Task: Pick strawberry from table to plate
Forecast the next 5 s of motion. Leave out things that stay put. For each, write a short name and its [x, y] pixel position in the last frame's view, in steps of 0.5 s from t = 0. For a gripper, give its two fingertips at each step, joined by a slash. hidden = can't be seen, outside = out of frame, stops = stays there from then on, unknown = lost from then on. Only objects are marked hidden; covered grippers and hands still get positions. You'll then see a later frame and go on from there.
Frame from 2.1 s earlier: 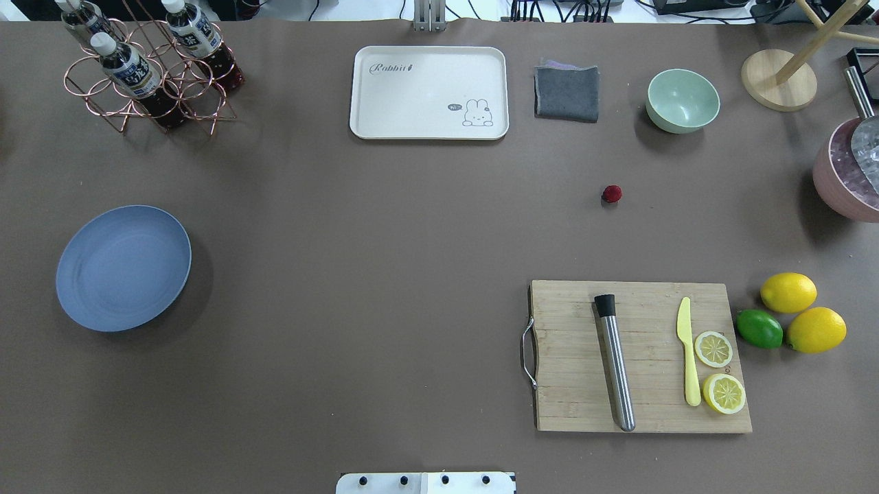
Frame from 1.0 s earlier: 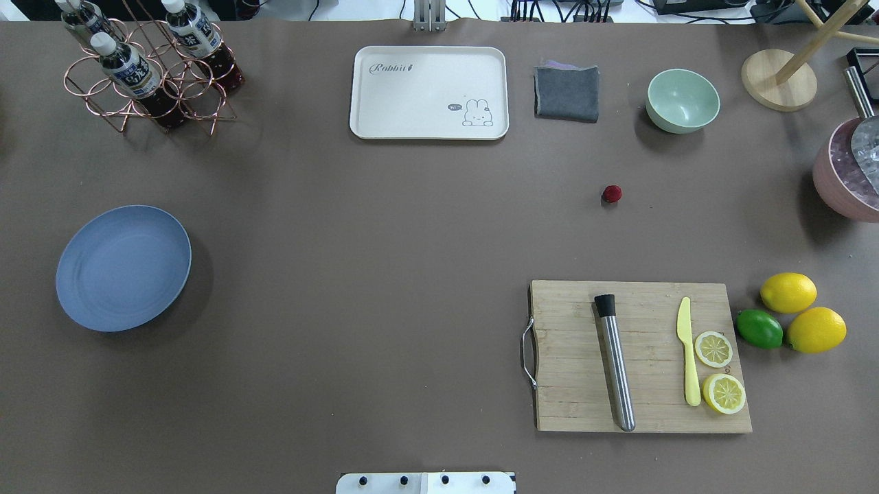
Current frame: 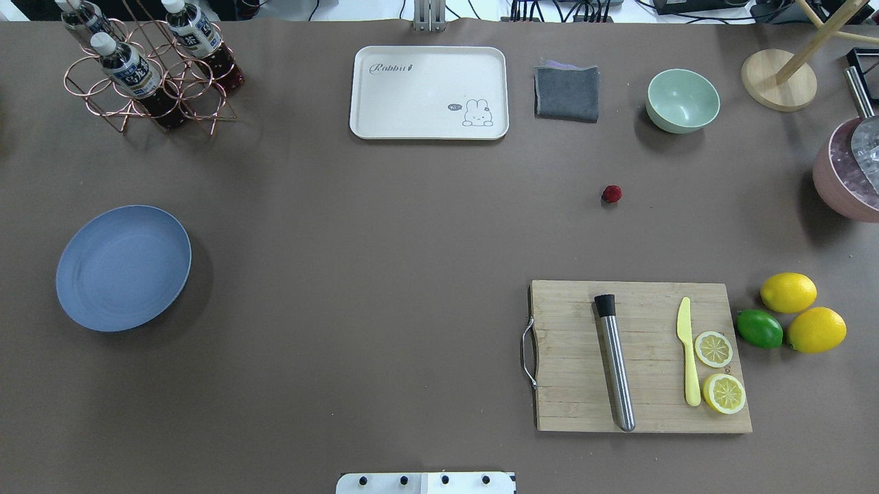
robot's left gripper: outside outside outside outside outside outside outside outside outside outside outside/[27, 153]

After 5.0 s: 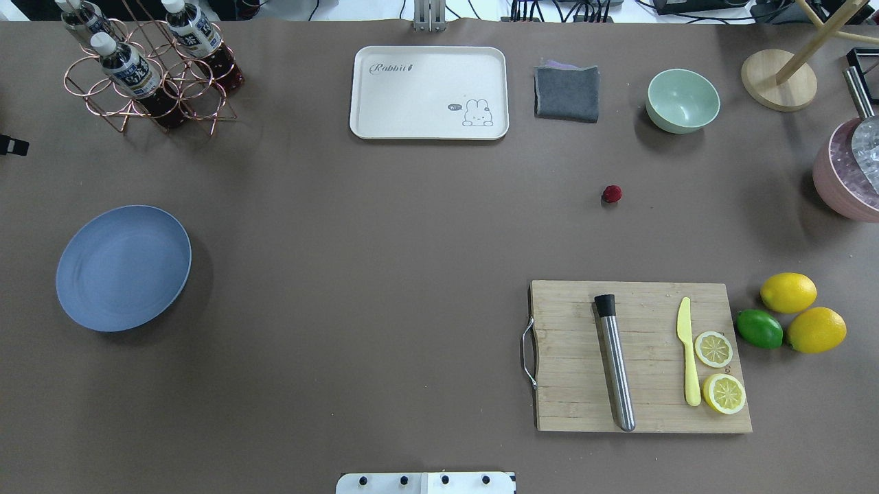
blue round plate: [124, 268] [124, 268] [124, 268] [124, 268] [137, 268] [168, 264] [249, 238] [359, 232] [437, 274] [449, 290] [446, 289]
robot's left gripper: outside/[25, 151] [22, 188]/[63, 197] [44, 233]/[79, 241] [59, 251]/[88, 258] [83, 260]/[86, 261] [111, 257]/[112, 257] [188, 229]/[190, 228] [304, 234]/[306, 233] [371, 279]/[373, 278] [387, 295]/[389, 295] [382, 292]/[386, 291]
robot's right gripper: outside [844, 129]/outside [824, 124]/[876, 124] [819, 124]/[871, 125] [822, 125]/[873, 126] [826, 127]/[878, 129] [826, 127]/[878, 130] [813, 127]/[865, 130] [773, 126]/[825, 131] [756, 129]/[808, 134] [735, 135]/[787, 140]

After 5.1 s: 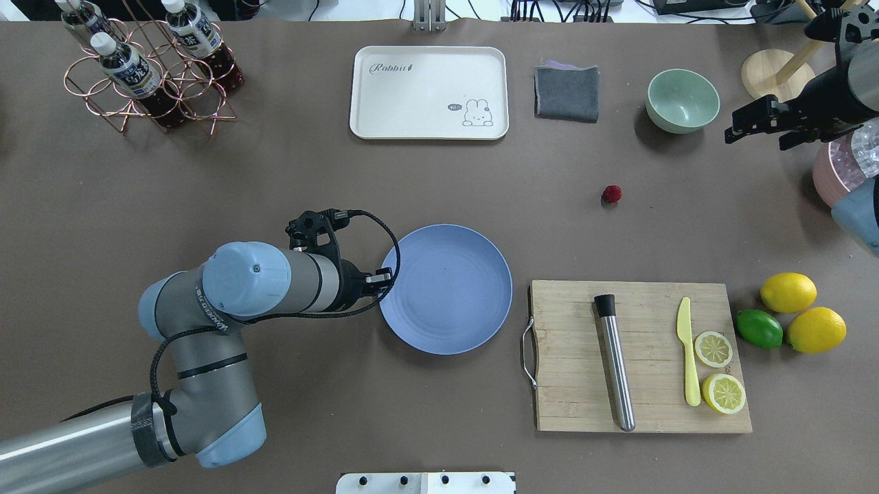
red strawberry: [613, 195] [613, 195] [613, 195] [613, 195] [613, 195] [613, 195] [612, 194] [586, 185] [561, 176] [527, 176] [479, 200]
robot's left gripper: [377, 289]/[386, 287] [342, 254]/[382, 242] [284, 197]/[330, 186] [203, 137]/[251, 138] [170, 122]/[220, 127] [162, 128]/[212, 133] [160, 130]/[210, 134] [155, 135]/[204, 140] [132, 132]/[182, 139] [26, 120]/[79, 131] outside
robot's right gripper: [730, 136]/[782, 142] [711, 150]/[763, 154] [678, 161]/[730, 163] [630, 173]/[680, 171] [603, 188]/[650, 184] [597, 192]/[642, 188] [590, 196]/[633, 191] [597, 194]/[616, 192] [580, 169]/[596, 168] [517, 176]/[534, 176] [448, 221]/[466, 221]

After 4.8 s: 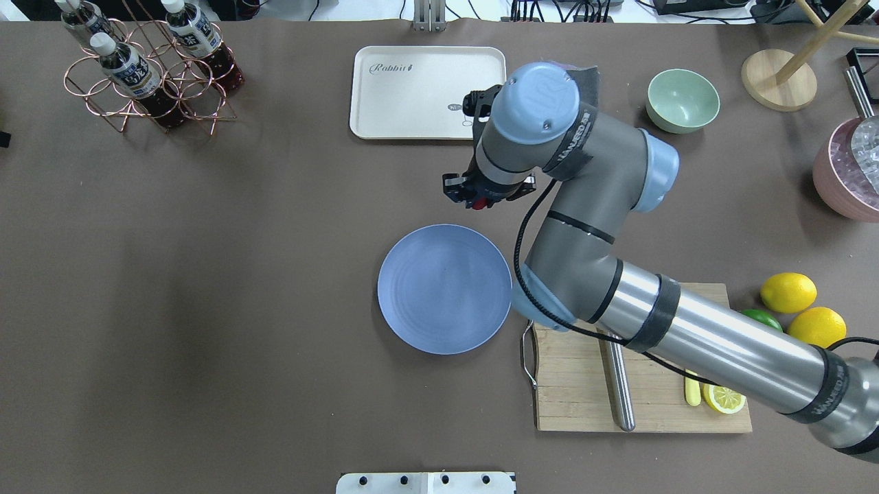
red strawberry: [479, 200] hidden hidden hidden hidden [445, 280] stops
robot's left gripper: outside/[8, 142] outside outside outside outside outside outside outside outside outside outside
robot's right gripper: [471, 202]/[488, 201] [426, 258]/[444, 256] [433, 279]/[450, 277] [439, 283]/[458, 281] [426, 268]/[476, 266] [494, 219]/[548, 219] [658, 174]/[715, 166] [872, 172]/outside outside outside outside

